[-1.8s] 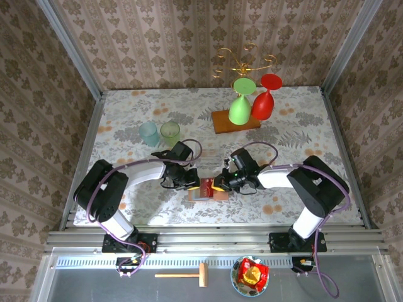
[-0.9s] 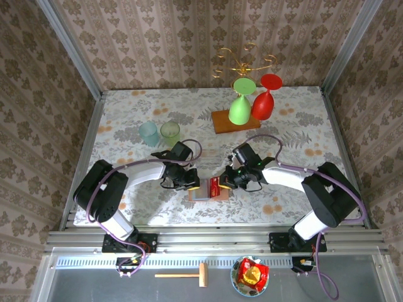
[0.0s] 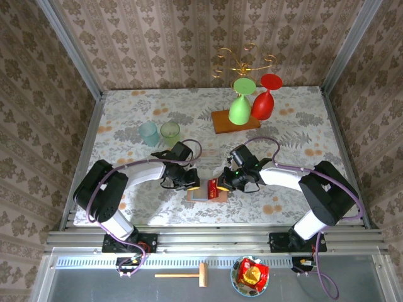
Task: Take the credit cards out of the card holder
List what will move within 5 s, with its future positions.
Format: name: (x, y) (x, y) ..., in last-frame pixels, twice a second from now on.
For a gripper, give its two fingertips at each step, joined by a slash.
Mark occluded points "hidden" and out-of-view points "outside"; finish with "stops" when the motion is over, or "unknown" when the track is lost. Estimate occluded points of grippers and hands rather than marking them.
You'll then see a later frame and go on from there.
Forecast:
red credit card: (213, 189) (214, 185) (217, 172) (214, 161) (211, 154) (208, 154) (208, 156) (208, 157) (208, 158) stops
robot's left gripper: (197, 187)/(198, 187) (194, 186)/(196, 186) (187, 176)/(189, 175) (176, 172)/(179, 171) stops
robot's right gripper: (218, 187)/(218, 187) (218, 182)/(218, 182) (219, 169)/(219, 169) (215, 156)/(215, 156) (211, 151)/(211, 151) (209, 152)/(209, 152) (208, 153)/(208, 153) (210, 149)/(210, 149) (210, 155)/(210, 155) (208, 156)/(209, 155) (207, 158)/(208, 156)

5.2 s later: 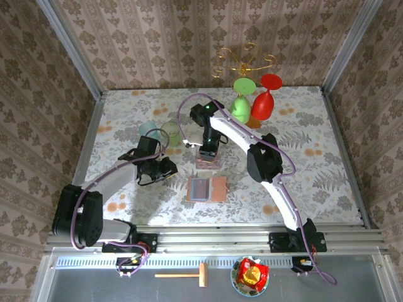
robot's left gripper: (174, 173)/(176, 171) (174, 173)/(176, 172) (174, 173)/(176, 172) (174, 173)/(176, 172) (174, 173)/(176, 172) (174, 173)/(176, 172) (181, 175)/(183, 174) (187, 184)/(188, 183) (188, 187)/(189, 187) stops
robot's right gripper: (208, 161)/(209, 158) (208, 160)/(208, 160) (207, 157)/(207, 157) (208, 158)/(208, 157) (208, 155)/(209, 153) (208, 152)/(209, 151) (203, 162)/(203, 161) (198, 178)/(198, 178) (199, 179)/(199, 179) (198, 185)/(201, 186) (199, 188)/(205, 189)

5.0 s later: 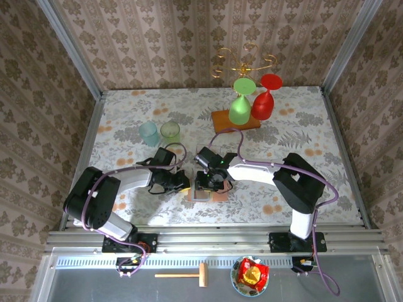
robot's right gripper: (199, 188)/(205, 189) (198, 187)/(208, 188) (200, 187)/(213, 188) (207, 185)/(218, 186) (221, 189)/(230, 189) (217, 183)/(225, 184) (202, 185)/(208, 186) (201, 187)/(206, 188) (201, 187)/(207, 189) (202, 186)/(209, 188) (208, 183)/(212, 185)

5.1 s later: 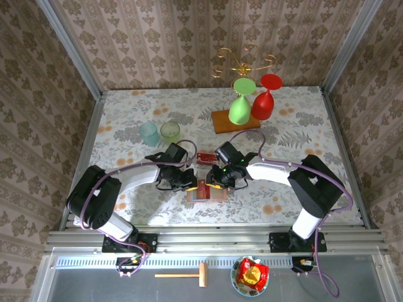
red credit card: (203, 189) (203, 189) (203, 189) (205, 189) (210, 188) (213, 188) (212, 188) (213, 187) (210, 169) (207, 158) (208, 158)
robot's left gripper: (196, 187)/(197, 187) (195, 189)/(196, 188) (195, 189)/(196, 188) (195, 189)/(196, 188) (195, 189)/(196, 188) (195, 189)/(196, 188) (195, 189)/(196, 188) (195, 186)/(196, 185) (186, 179)/(188, 179) (181, 183)/(182, 182) (179, 182)/(180, 181)
robot's right gripper: (208, 183)/(212, 185) (207, 186)/(211, 187) (206, 187)/(209, 188) (208, 186)/(209, 186) (217, 185)/(217, 185) (218, 185)/(218, 185) (214, 186)/(215, 187) (216, 185)/(216, 185) (212, 167)/(212, 167) (210, 157)/(210, 157) (210, 154)/(210, 154)

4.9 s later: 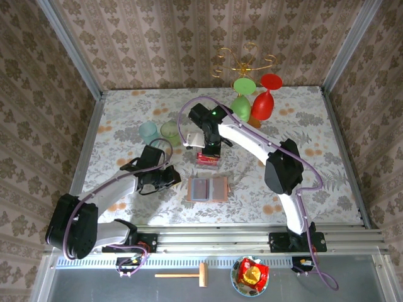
robot's left gripper: (179, 181)/(180, 181) (179, 182)/(180, 181) (179, 182)/(181, 181) (180, 182)/(182, 182) (188, 187)/(189, 187) (189, 191)/(189, 191) (189, 191)/(190, 191) (189, 191)/(190, 191) (189, 192)/(189, 191) (193, 186)/(194, 185) (194, 184)/(195, 184)
robot's right gripper: (210, 154)/(210, 154) (210, 155)/(210, 155) (209, 157)/(210, 151) (206, 148)/(208, 141) (206, 167)/(209, 165) (205, 178)/(207, 178) (198, 185)/(204, 186) (199, 187)/(206, 189) (205, 187)/(212, 189) (207, 188)/(213, 189) (206, 185)/(208, 186)

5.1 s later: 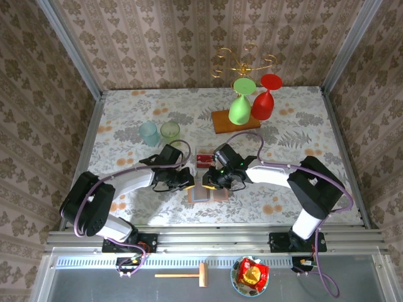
robot's left gripper: (193, 185)/(194, 185) (189, 191)/(190, 191) (188, 190)/(188, 190) (191, 180)/(194, 179) (196, 186)/(199, 185) (202, 183)/(206, 180) (215, 184)/(221, 181) (204, 174)/(210, 172) (187, 187)/(193, 185) stops
robot's right gripper: (203, 184)/(206, 185) (202, 186)/(206, 188) (204, 187)/(209, 189) (205, 187)/(209, 189) (204, 187)/(208, 189) (208, 181)/(213, 183) (222, 171)/(227, 174) (218, 178)/(221, 180) (202, 184)/(206, 185) stops

